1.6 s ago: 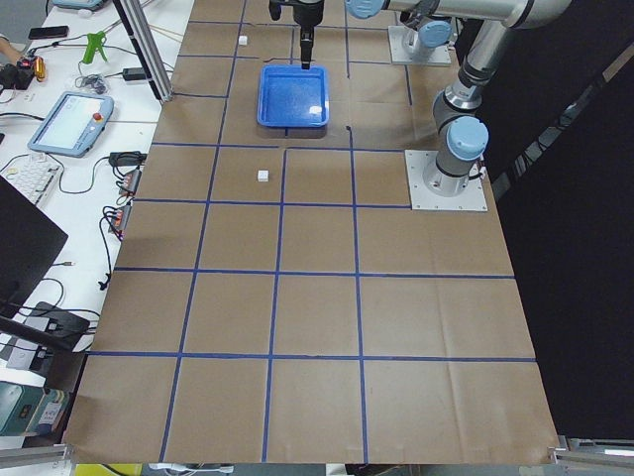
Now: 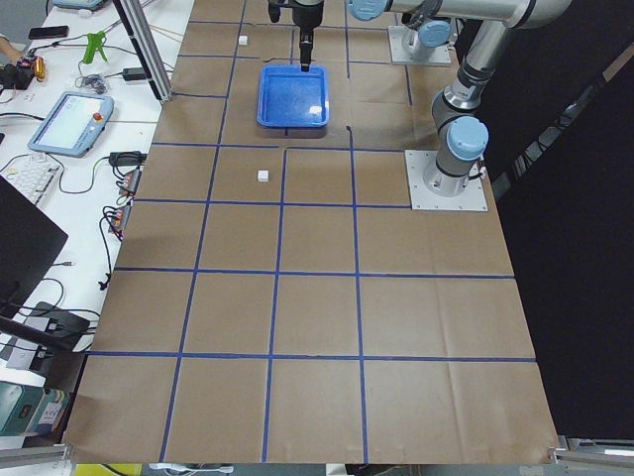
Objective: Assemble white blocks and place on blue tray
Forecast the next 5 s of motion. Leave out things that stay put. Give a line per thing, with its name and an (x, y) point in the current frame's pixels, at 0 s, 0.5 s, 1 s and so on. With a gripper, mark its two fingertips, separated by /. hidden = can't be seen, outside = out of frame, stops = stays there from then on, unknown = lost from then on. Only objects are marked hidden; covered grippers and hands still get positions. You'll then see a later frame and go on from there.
white block: (263, 176) (263, 176) (263, 176) (263, 176) (262, 175) (261, 170) (261, 163) (264, 134) (279, 108) (291, 99) (296, 102)
robot's left gripper: (305, 72)/(306, 50) (292, 99)/(292, 76) (258, 143)/(260, 121) (249, 172)/(252, 151) (258, 183)/(261, 163) (259, 178)/(261, 169) (256, 166)/(260, 159) (258, 134)/(266, 130) (275, 103)/(284, 102) (292, 94)/(301, 93) (296, 101)/(304, 100)
robot's right gripper: outside outside outside outside outside (249, 0)/outside (251, 21)/(231, 21) (257, 33)/(237, 33) (261, 41)/(242, 41) stops

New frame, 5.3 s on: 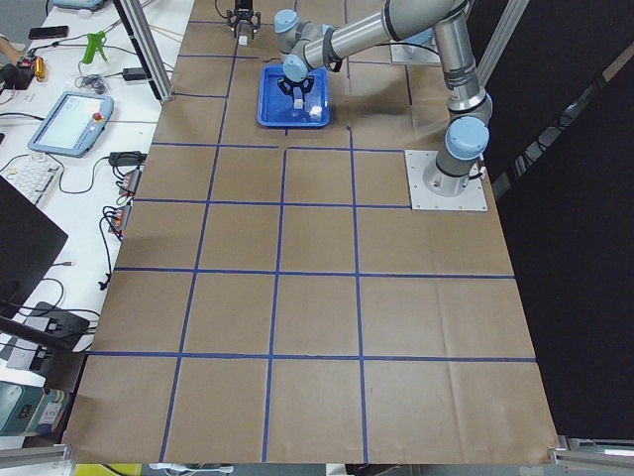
white block: (243, 40) (243, 40) (237, 31) (246, 30) (256, 30) (269, 56) (282, 74) (294, 86) (299, 92) stops
robot's left gripper: (296, 103)/(304, 102) (290, 101)/(310, 98) (286, 85)/(309, 83) (291, 67)/(315, 63) (304, 62)/(330, 50) (304, 62)/(326, 46) (299, 67)/(309, 48) (301, 70)/(300, 50) (301, 67)/(299, 47) stops
robot's right gripper: (256, 41)/(239, 40) (251, 42)/(243, 42) (246, 35)/(238, 34) (248, 19)/(240, 19) (264, 29)/(255, 29) (277, 59)/(268, 58) (291, 83)/(283, 81) (301, 91)/(293, 89) (306, 94)/(298, 93) stops

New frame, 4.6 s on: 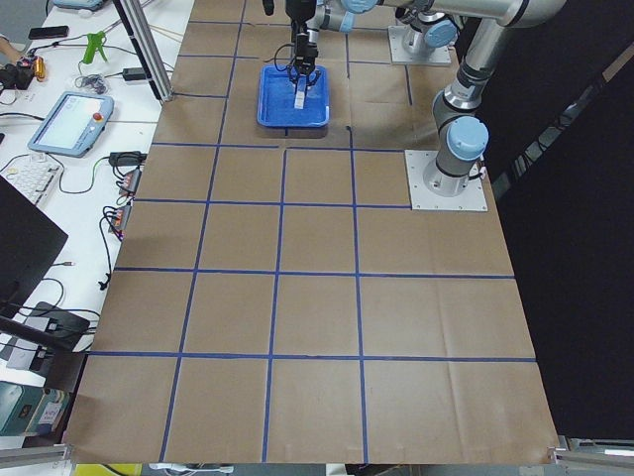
robot's left gripper: (298, 65)/(295, 44) (298, 65)/(296, 44) (300, 61)/(298, 40) (307, 60)/(304, 39) stops
robot's right gripper: (307, 98)/(298, 97) (307, 99)/(298, 98) (307, 99)/(298, 98) (307, 99)/(299, 98) (307, 100)/(299, 98) (307, 100)/(299, 99) (309, 100)/(296, 98) (311, 98)/(291, 94) (310, 96)/(288, 92) (305, 91)/(284, 86) (302, 74)/(281, 71)

